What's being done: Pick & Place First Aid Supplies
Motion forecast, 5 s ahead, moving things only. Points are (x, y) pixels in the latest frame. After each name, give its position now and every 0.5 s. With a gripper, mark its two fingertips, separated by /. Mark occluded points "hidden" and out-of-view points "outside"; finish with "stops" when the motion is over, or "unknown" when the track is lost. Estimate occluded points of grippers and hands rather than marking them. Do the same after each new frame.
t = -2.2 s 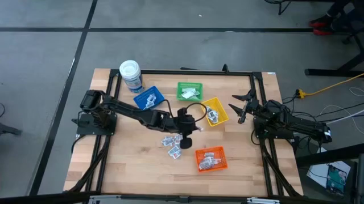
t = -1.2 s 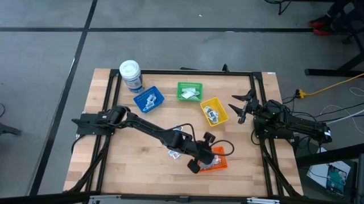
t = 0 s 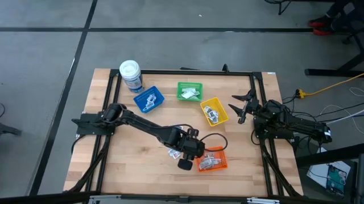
white sachet with blue print: (179, 130) hidden (179, 130) (179, 130) (179, 130) (180, 130) (190, 126) (200, 117) (210, 109) (212, 108) (213, 106)
robot's left gripper: (197, 148)/(196, 154) (185, 133)/(185, 139) (177, 122)/(178, 127) (178, 122)/(177, 126) (178, 125)/(178, 130) (178, 127)/(178, 127) (189, 122)/(189, 122) (200, 111)/(200, 111) (211, 104)/(211, 104) (213, 102)/(213, 102) (211, 98)/(211, 103)

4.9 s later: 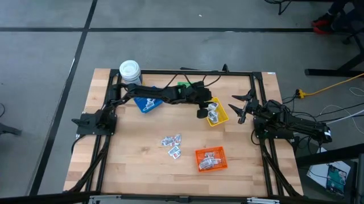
white sachet with red print: (175, 142) (175, 142) (175, 142) (175, 142) (175, 142) (175, 142) (175, 142) (183, 143) (193, 145) (203, 146) (212, 155)
robot's left gripper: (213, 98)/(213, 102) (209, 99)/(210, 104) (192, 116)/(193, 120) (174, 137)/(174, 140) (169, 145)/(169, 149) (169, 141)/(169, 147) (171, 140)/(172, 146) (171, 142)/(171, 145) (179, 143)/(179, 143) (203, 143)/(203, 143) (214, 156)/(213, 157)

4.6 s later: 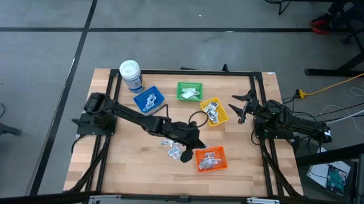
white sachet with red print: (205, 146) (213, 158) (212, 157) stops
white sachet with red print: (173, 150) (173, 150) (173, 150) (173, 150) (173, 150) (173, 150) hidden hidden hidden (193, 138) (195, 139)
robot's left gripper: (205, 146)/(205, 147) (214, 159)/(214, 159) (211, 161)/(210, 164) (200, 151)/(199, 157) (185, 147)/(185, 153) (179, 147)/(180, 153) (177, 149)/(178, 155) (180, 149)/(181, 153) (182, 150)/(182, 150) (192, 140)/(192, 141) (201, 142)/(201, 142)

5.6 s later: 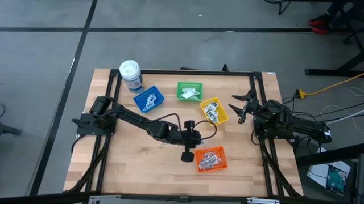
white sachet with red print: (200, 142) (185, 151) (181, 154) hidden hidden hidden hidden (198, 151) (207, 154) stops
robot's left gripper: (201, 143)/(201, 143) (186, 153)/(186, 153) (182, 155)/(182, 157) (183, 155)/(181, 162) (185, 156)/(183, 161) (187, 160)/(187, 160) (193, 156)/(193, 156) (199, 151)/(199, 151) (209, 158)/(208, 158) (207, 157)/(207, 160) (199, 151)/(199, 157)

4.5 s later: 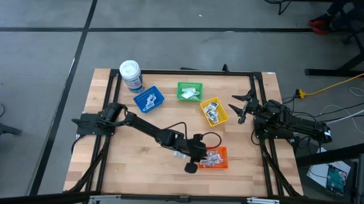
white sachet with red print: (180, 154) (180, 154) hidden hidden hidden hidden (194, 146) (211, 144) (219, 148) (214, 152) (213, 152)
robot's left gripper: (207, 157)/(207, 160) (199, 151)/(199, 157) (184, 152)/(183, 158) (180, 152)/(178, 157) (181, 154)/(179, 157) (181, 156)/(181, 156) (192, 147)/(192, 147) (210, 145)/(210, 145) (218, 149)/(218, 149) (216, 148)/(216, 149) (215, 142)/(215, 147)

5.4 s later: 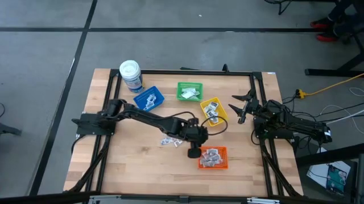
white sachet with red print: (166, 142) (166, 142) hidden hidden hidden (184, 134) (198, 134) (215, 149) (214, 153) (214, 156) (213, 158)
robot's left gripper: (203, 137)/(203, 142) (181, 135)/(181, 139) (168, 137)/(169, 141) (171, 137)/(171, 141) (174, 138)/(174, 138) (183, 134)/(183, 134) (198, 133)/(198, 133) (214, 148)/(214, 148) (216, 153)/(216, 153) (212, 150)/(211, 154) (201, 145)/(201, 150)

